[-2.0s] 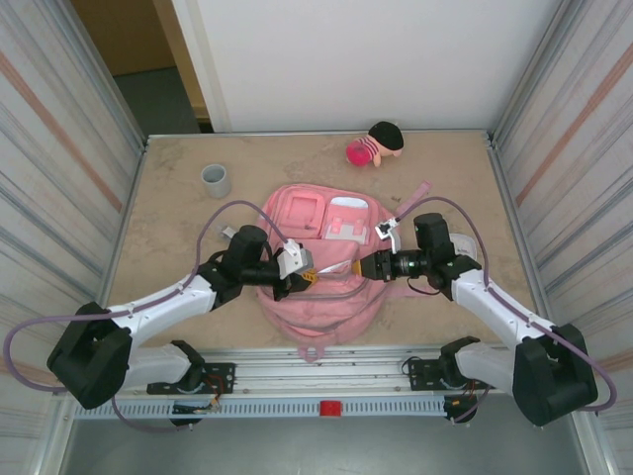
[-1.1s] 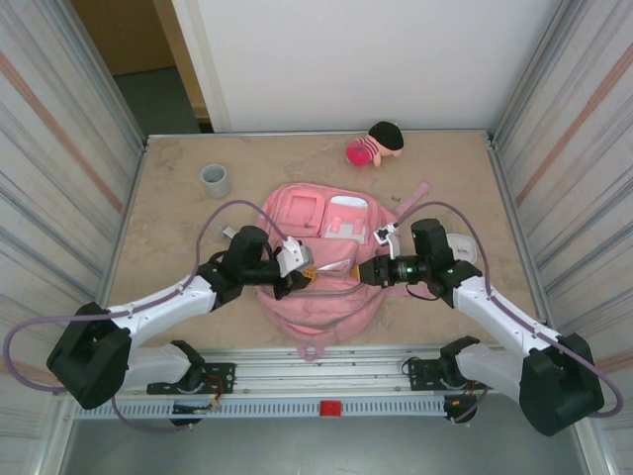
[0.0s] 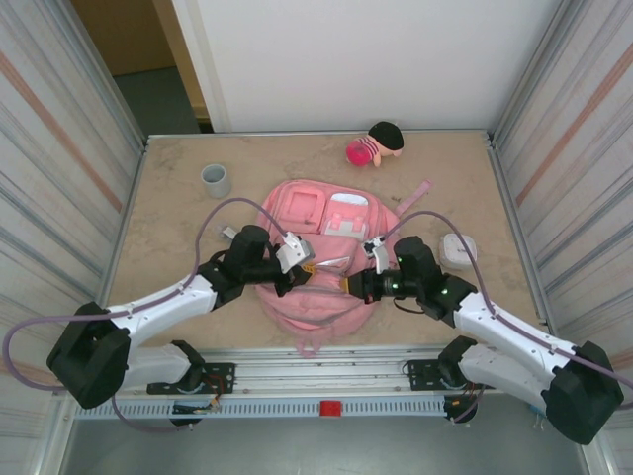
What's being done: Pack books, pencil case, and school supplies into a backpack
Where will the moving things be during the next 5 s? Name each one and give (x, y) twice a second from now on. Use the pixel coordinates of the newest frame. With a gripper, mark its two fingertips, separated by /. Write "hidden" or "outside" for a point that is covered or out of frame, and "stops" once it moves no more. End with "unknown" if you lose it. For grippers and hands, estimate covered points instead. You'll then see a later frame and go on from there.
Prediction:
pink backpack: (324, 258) (324, 258) (324, 258) (324, 259) (324, 259) (323, 258) (322, 257) (326, 258) (333, 260) stops
robot's left gripper: (314, 265)/(315, 267) (317, 267)/(318, 269) (319, 264)/(320, 267) (322, 267)/(323, 272) (316, 265)/(326, 276) (331, 280)/(344, 285) (329, 276)/(341, 279) (318, 278)/(319, 278) (297, 275)/(298, 276) (310, 278)/(311, 279) (305, 275)/(306, 276)
robot's right gripper: (342, 281)/(342, 280) (325, 280)/(330, 279) (341, 263)/(350, 267) (343, 258)/(347, 261) (346, 261)/(348, 262) (341, 263)/(342, 264) (340, 262)/(341, 263) (354, 254)/(356, 256) (361, 256)/(371, 257) (325, 278)/(338, 260) (319, 269)/(320, 268)

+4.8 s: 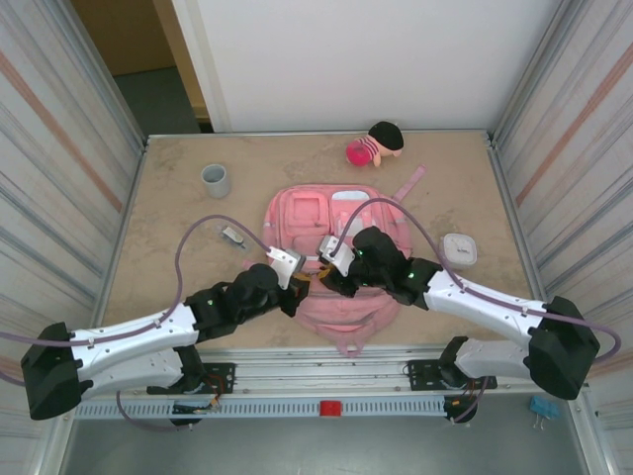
small item in clear packaging: (231, 236) (231, 236) (231, 236) (231, 236) hidden hidden (231, 236) (231, 236) (233, 238) (246, 242) (255, 248)
robot's left gripper: (309, 278)/(310, 279) (291, 266)/(292, 266) (291, 262)/(291, 263) (294, 257)/(296, 258) (243, 239)/(269, 237) (208, 259)/(236, 241) (214, 254)/(237, 234) (225, 246)/(243, 230) (227, 247)/(238, 236) (242, 241)/(252, 230) (252, 255)/(259, 243)
robot's right gripper: (320, 271)/(322, 265) (325, 267)/(325, 266) (330, 270)/(330, 269) (333, 268)/(333, 267) (335, 277)/(344, 257) (322, 277)/(337, 257) (303, 282)/(318, 264) (297, 283)/(312, 265) (295, 281)/(311, 262) (292, 271)/(309, 258) (280, 266)/(297, 261)

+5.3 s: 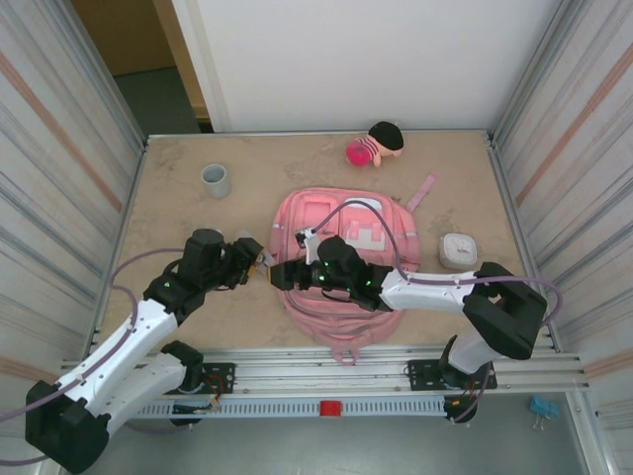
small item in clear packaging: (256, 251) (256, 251) (286, 233) (318, 213) (341, 223) (363, 233) (374, 239) (380, 241) (381, 243) (388, 250) (384, 265)
robot's left gripper: (255, 258)/(261, 246) (257, 259)/(262, 246) (256, 266)/(266, 239) (245, 269)/(268, 248) (242, 245)/(269, 239) (276, 242)/(300, 261) (313, 261)/(322, 294) (329, 268)/(331, 302) (329, 266)/(332, 291) (331, 260)/(332, 264) (336, 251)/(337, 254)
robot's right gripper: (268, 268)/(284, 262) (263, 261)/(269, 259) (280, 261)/(285, 260) (330, 229)/(335, 229) (359, 237)/(364, 237) (382, 250)/(387, 250) (386, 255)/(391, 255) (389, 257)/(394, 258) (391, 258)/(397, 259) (400, 262)/(405, 262) (398, 284)/(403, 284)

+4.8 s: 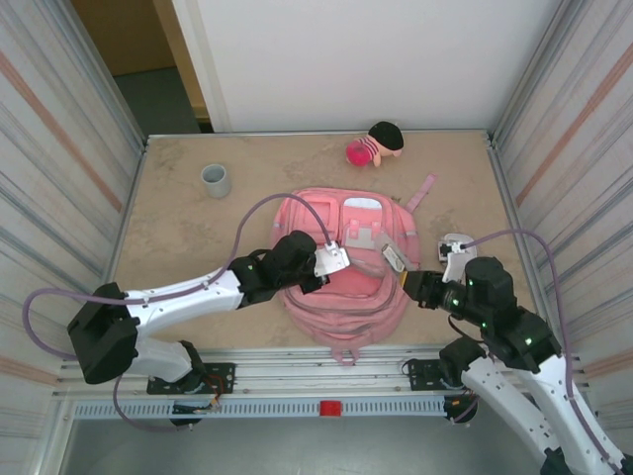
small item in clear packaging: (392, 254) (373, 282) (364, 288) (359, 278) (356, 270) stops
robot's left gripper: (332, 256)/(333, 259) (339, 249)/(341, 252) (344, 250)/(346, 252) (347, 250)/(349, 253) (346, 251)/(348, 254) (346, 251)/(347, 253) (346, 251)/(347, 253) (346, 250)/(347, 253) (346, 251)/(348, 253) (342, 240)/(350, 251) (295, 236)/(311, 252)
robot's right gripper: (403, 271)/(408, 272) (390, 300)/(394, 300) (369, 293)/(372, 295) (357, 282)/(362, 287) (368, 275)/(373, 281) (376, 266)/(384, 274) (382, 252)/(395, 258) (381, 247)/(398, 241) (365, 257)/(381, 238) (361, 250)/(362, 248) (364, 251)/(365, 249)

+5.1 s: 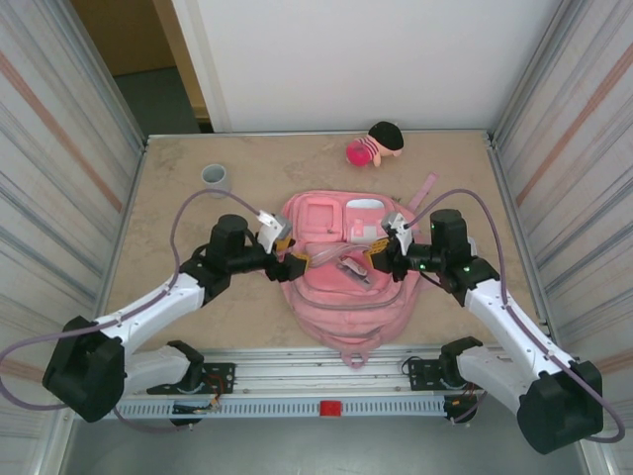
robot's left gripper: (295, 240)/(311, 257) (308, 257)/(316, 276) (313, 267)/(317, 279) (314, 272)/(314, 274) (316, 275)/(316, 276) (314, 280)/(315, 280) (309, 280)/(309, 280) (309, 280)/(309, 280) (309, 281)/(309, 281) (311, 287)/(312, 288) (318, 293)/(318, 294)
robot's right gripper: (365, 250)/(366, 248) (372, 249)/(373, 247) (376, 247)/(377, 245) (377, 243)/(379, 241) (378, 239)/(379, 238) (372, 235)/(374, 233) (379, 258)/(391, 260) (355, 290)/(364, 300) (343, 275)/(347, 280) (344, 274)/(345, 275) (340, 270)/(341, 271)

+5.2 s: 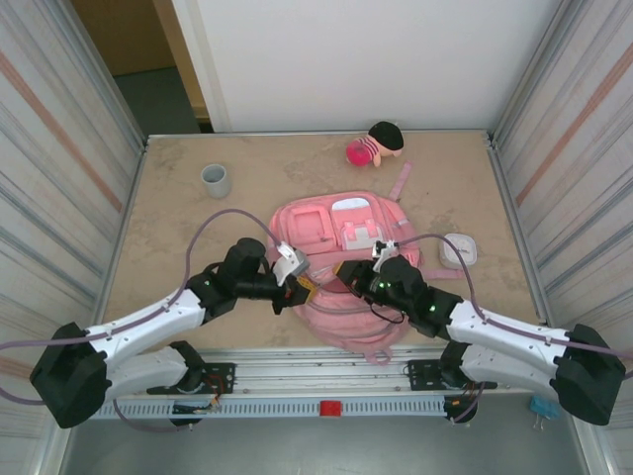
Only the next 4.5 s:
pink backpack: (346, 271) (343, 268) (340, 266) (338, 265) stops
robot's left gripper: (316, 289)/(317, 290) (321, 291)/(321, 291) (314, 289)/(314, 289) (316, 291)/(316, 292) (316, 292)/(316, 292) (324, 301)/(324, 301) (338, 304)/(339, 305) (336, 277)/(345, 294) (315, 270)/(323, 296) (321, 279)/(326, 308)
robot's right gripper: (337, 264)/(338, 266) (327, 262)/(328, 263) (316, 260)/(325, 266) (343, 255)/(350, 264) (368, 258)/(370, 261) (358, 262)/(359, 263) (355, 263)/(356, 264) stops

